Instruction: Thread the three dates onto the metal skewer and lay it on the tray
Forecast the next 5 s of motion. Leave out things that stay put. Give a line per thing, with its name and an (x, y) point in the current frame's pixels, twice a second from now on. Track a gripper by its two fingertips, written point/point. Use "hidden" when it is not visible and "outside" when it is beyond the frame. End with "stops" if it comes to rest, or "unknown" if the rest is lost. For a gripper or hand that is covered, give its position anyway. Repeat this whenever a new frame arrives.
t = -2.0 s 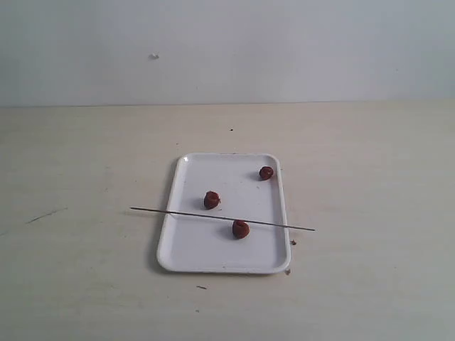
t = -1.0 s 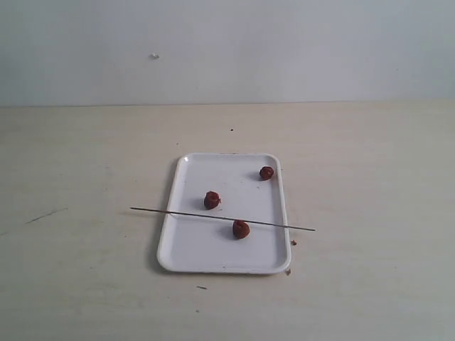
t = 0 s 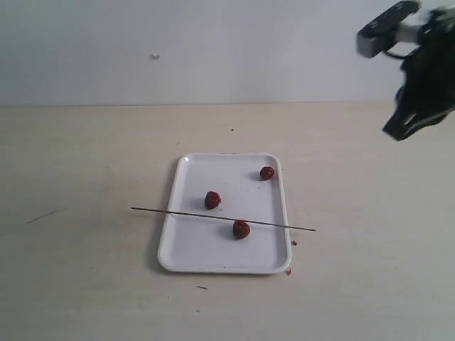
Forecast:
thin metal skewer: (223, 219) (223, 219) (223, 219) (236, 185) (257, 129) (279, 73) (334, 83) (353, 77) stops
robot's left gripper: outside outside outside outside outside outside outside outside (57, 85)/(74, 93) (176, 166)/(178, 190) (201, 172)/(200, 207)
robot's right gripper: (394, 133)/(395, 133) (290, 201)/(297, 180) (273, 237)/(276, 216) (267, 237)/(269, 217) (270, 225)/(270, 224) (277, 91)/(278, 90) (360, 128)/(361, 127) (371, 111)/(372, 111) (371, 114)/(372, 114) stops

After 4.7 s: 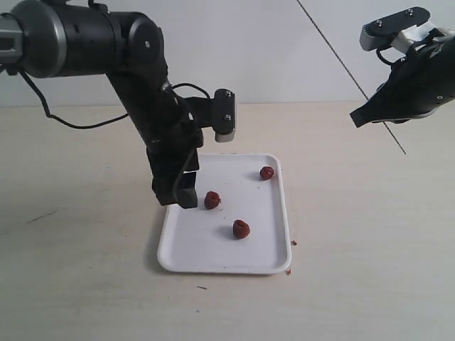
thin metal skewer: (351, 76) (350, 76) (348, 76) (348, 76) (347, 81) (341, 118) (306, 149) (282, 139) (278, 132) (275, 130) (273, 125)
red date: (212, 200) (212, 200) (212, 200) (212, 200) (214, 195) (218, 148) (198, 80) (187, 73) (188, 74) (188, 74) (196, 76)
robot's left gripper: (193, 172)/(191, 208) (208, 168)/(206, 202) (214, 184)/(209, 218) (210, 191)/(205, 218) (208, 197)/(205, 214) (219, 156)/(222, 167) (178, 80)/(183, 82) (187, 85)/(193, 85) (187, 86)/(192, 86) (187, 86)/(193, 86) (191, 88)/(196, 88)
robot's right gripper: (371, 116)/(372, 115) (368, 116)/(369, 115) (367, 116)/(369, 115) (367, 116)/(369, 115) (367, 116)/(369, 115) (367, 154)/(368, 153) (336, 185)/(336, 184) (323, 165)/(323, 164) (322, 165)/(323, 164) (316, 162)/(317, 161) (311, 155)/(311, 154)

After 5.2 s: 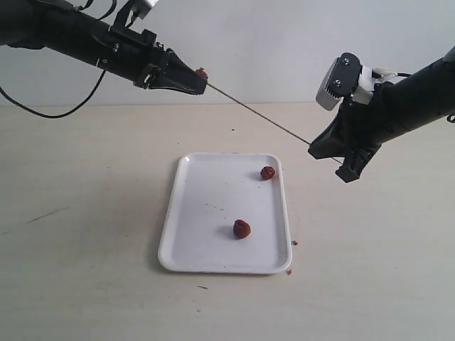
thin metal skewer: (272, 121) (263, 106) (262, 102) (263, 99) (275, 88) (305, 81) (323, 76) (323, 76) (323, 76) (322, 79) (321, 83)
red date: (200, 76) (219, 67) (228, 68) (232, 68) (244, 58) (277, 50) (297, 45) (297, 45) (297, 45) (295, 49) (292, 54)
robot's left gripper: (201, 89)/(207, 88) (221, 79)/(226, 77) (231, 81)/(236, 79) (228, 82)/(241, 77) (220, 96)/(233, 94) (209, 161)/(225, 177) (259, 191)/(247, 224) (252, 208)/(238, 240) (249, 220)/(236, 249) (245, 228)/(236, 247) (242, 222)/(237, 239)
robot's right gripper: (310, 153)/(310, 152) (303, 147)/(304, 146) (298, 143)/(299, 142) (298, 140)/(298, 139) (301, 125)/(302, 125) (341, 111)/(342, 111) (342, 112)/(343, 112) (342, 112)/(343, 112) (342, 112)/(343, 111) (343, 112)/(344, 111) (343, 115)/(345, 115)

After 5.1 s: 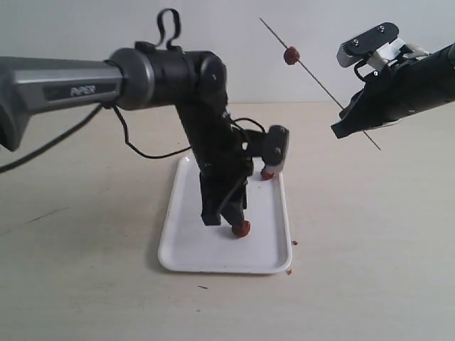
thin metal skewer: (321, 84) (319, 87) (319, 87) (327, 87) (357, 85) (356, 84) (355, 84) (355, 84) (355, 84) (354, 83) (314, 95)
red date: (291, 55) (290, 60) (290, 60) (298, 59) (331, 54) (331, 53) (331, 53) (331, 53) (331, 53) (332, 52) (289, 61)
red date: (241, 228) (244, 222) (244, 222) (244, 222) (244, 222) hidden hidden hidden hidden (284, 118) hidden
robot's left gripper: (242, 209)/(238, 226) (234, 181)/(231, 204) (244, 213)/(233, 241) (240, 198)/(217, 219) (260, 211)/(228, 220) (260, 220)/(233, 225) (258, 220)/(228, 223) (257, 224)/(229, 226) (250, 225)/(233, 226) (274, 206)/(263, 218) (222, 10)/(229, 7)
robot's right gripper: (344, 118)/(345, 117) (343, 121)/(344, 120) (343, 121)/(344, 120) (343, 121)/(344, 120) (375, 119)/(376, 119) (373, 118)/(374, 118) (373, 118)/(374, 118) (373, 118)/(374, 117) (373, 118)/(374, 117) (373, 117)/(374, 117) (340, 142)/(340, 141)

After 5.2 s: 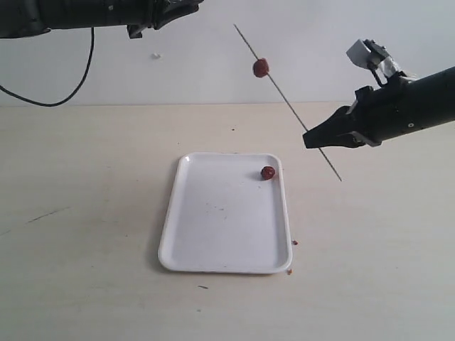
thin metal skewer: (288, 102) (273, 96) (273, 94) (274, 94) (274, 94) (273, 95) (275, 90) (277, 84) (279, 79) (282, 74) (284, 70)
red date: (261, 67) (244, 60) (246, 60) (247, 60) (247, 61) (247, 64) (249, 55) (251, 46) (256, 42) (272, 57) (282, 63)
red date: hidden (193, 0) (211, 1) hidden hidden hidden hidden hidden hidden hidden hidden
robot's left gripper: (200, 3)/outside (194, 4)/outside (217, 7)/outside (214, 9)/outside (215, 9)/outside (216, 17)/(223, 6) (213, 12)/(219, 0) (216, 12)/(223, 1) (257, 30)/(265, 20) (269, 50)/(279, 43) (268, 60)/(291, 47)
robot's right gripper: (306, 141)/(307, 141) (292, 141)/(292, 141) (294, 140)/(294, 140) (294, 140)/(295, 140) (295, 140)/(296, 140) (296, 140)/(296, 140) (295, 139)/(296, 139) (295, 136)/(295, 136) (291, 119)/(292, 119) (291, 111)/(291, 111) (289, 105)/(290, 105)

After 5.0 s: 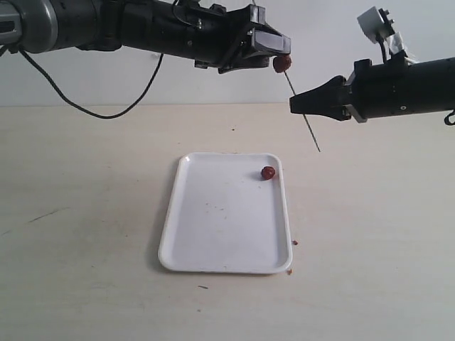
thin metal skewer: (284, 70) (309, 71) (341, 79) (345, 85) stops
red date: (282, 63) (312, 82) (344, 90) (348, 94) stops
red date: hidden (301, 60) (334, 70) (338, 75) stops
robot's left gripper: (268, 60)/(291, 47) (255, 77)/(284, 80) (248, 110)/(269, 143) (273, 148)/(253, 181) (279, 156)/(262, 179) (275, 164)/(263, 178) (274, 165)/(264, 178) (274, 165)/(265, 178) (274, 165)/(265, 179) (272, 167)/(266, 177) (271, 148)/(271, 158)
robot's right gripper: (289, 105)/(290, 105) (321, 111)/(322, 111) (349, 118)/(350, 118) (356, 122)/(357, 122) stops

